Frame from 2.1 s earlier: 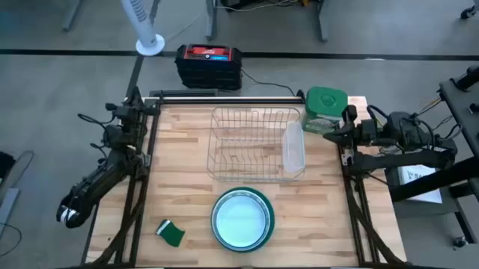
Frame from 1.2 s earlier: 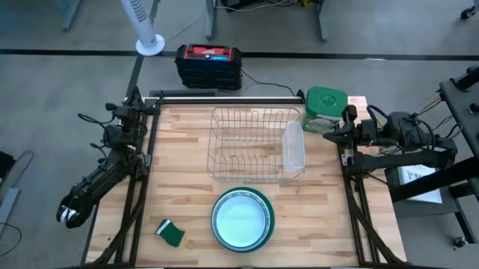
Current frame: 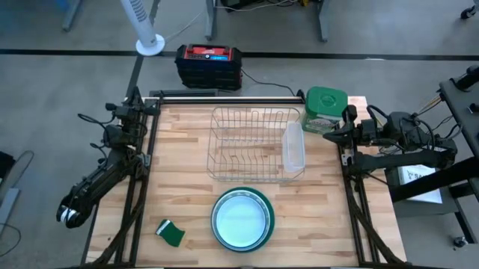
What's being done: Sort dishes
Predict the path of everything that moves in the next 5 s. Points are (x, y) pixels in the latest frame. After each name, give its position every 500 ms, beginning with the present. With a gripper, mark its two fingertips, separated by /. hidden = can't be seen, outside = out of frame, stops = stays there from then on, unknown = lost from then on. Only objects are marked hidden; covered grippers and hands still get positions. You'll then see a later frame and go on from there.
robot's left gripper: (138, 87)/(138, 87) (138, 87)/(138, 87) (138, 87)/(138, 87) (138, 87)/(138, 87) (138, 87)/(138, 87) (151, 101)/(151, 101) (165, 111)/(165, 111) (207, 128)/(207, 128) (219, 164)/(219, 164) (235, 179)/(235, 179) (224, 192)/(224, 192)
robot's right gripper: (322, 136)/(322, 136) (322, 136)/(322, 136) (322, 136)/(322, 136) (322, 136)/(322, 136) (322, 136)/(322, 136) (323, 135)/(323, 135) (315, 136)/(315, 136) (309, 136)/(309, 136) (307, 140)/(307, 140) (308, 154)/(308, 154) (312, 161)/(312, 161)

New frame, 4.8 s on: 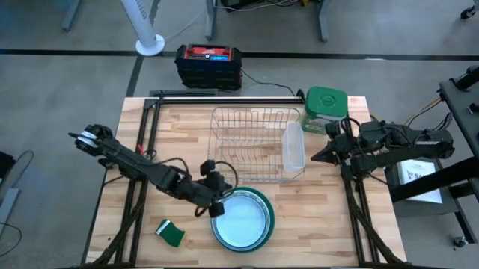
robot's left gripper: (231, 188)/(231, 188) (219, 208)/(219, 208) (222, 207)/(222, 207) (222, 204)/(223, 204) (218, 200)/(222, 203) (223, 199)/(228, 205) (223, 200)/(228, 206) (220, 195)/(225, 201) (223, 197)/(227, 204) (226, 199)/(230, 206) (222, 198)/(227, 204)

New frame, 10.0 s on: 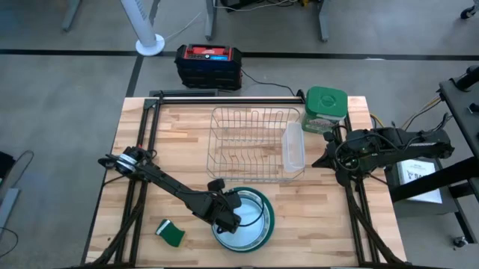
light blue plate: (239, 220) (239, 222) (237, 216) (234, 208) (237, 214) (240, 221) (240, 221) (238, 218) stops
robot's left gripper: (231, 201)/(231, 201) (232, 197)/(232, 197) (235, 193)/(235, 193) (232, 189)/(232, 189) (230, 192)/(230, 192) (232, 212)/(232, 212) (223, 203)/(226, 207) (218, 199)/(224, 207) (214, 197)/(219, 202) (219, 200)/(224, 206) (217, 200)/(221, 205)

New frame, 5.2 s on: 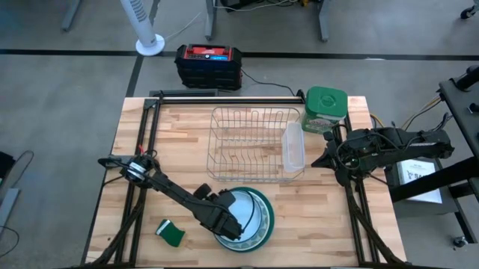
robot's left gripper: (216, 200)/(219, 203) (218, 198)/(218, 198) (223, 197)/(223, 197) (222, 196)/(222, 196) (223, 199)/(223, 199) (224, 197)/(224, 197) (224, 200)/(224, 200) (225, 198)/(225, 198) (227, 199)/(227, 200) (230, 199)/(231, 199) (232, 196)/(232, 196)
robot's right gripper: (311, 166)/(311, 166) (311, 166)/(311, 166) (311, 166)/(311, 166) (311, 166)/(311, 166) (311, 166)/(311, 166) (312, 166)/(312, 166) (312, 165)/(312, 165) (312, 165)/(312, 165) (312, 165)/(312, 165) (311, 166)/(311, 166) (299, 187)/(299, 187)

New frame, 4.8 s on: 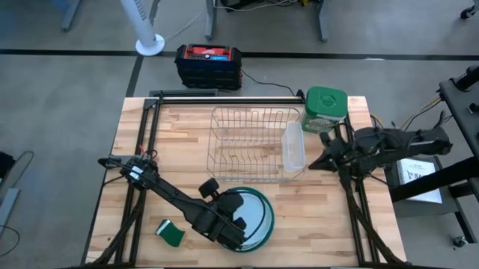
light blue plate: (244, 218) (246, 215) (247, 214) (248, 216) (250, 214) (253, 209) (253, 203) (251, 201) (248, 189) (236, 156) (225, 123)
robot's left gripper: (232, 197)/(232, 197) (233, 195)/(233, 195) (235, 193)/(235, 193) (235, 195)/(235, 195) (236, 196)/(236, 197) (233, 197)/(237, 202) (232, 192)/(239, 200) (238, 191)/(239, 192) (238, 180)/(239, 181) (231, 143)/(232, 144) (212, 112)/(213, 113)
robot's right gripper: (307, 171)/(307, 171) (288, 192)/(288, 192) (278, 204)/(277, 198) (269, 209)/(267, 197) (265, 202)/(264, 200) (266, 192)/(266, 192) (263, 184)/(263, 184) (259, 184)/(259, 184) (269, 173)/(270, 166) (300, 157)/(303, 147) (302, 157)/(306, 148)

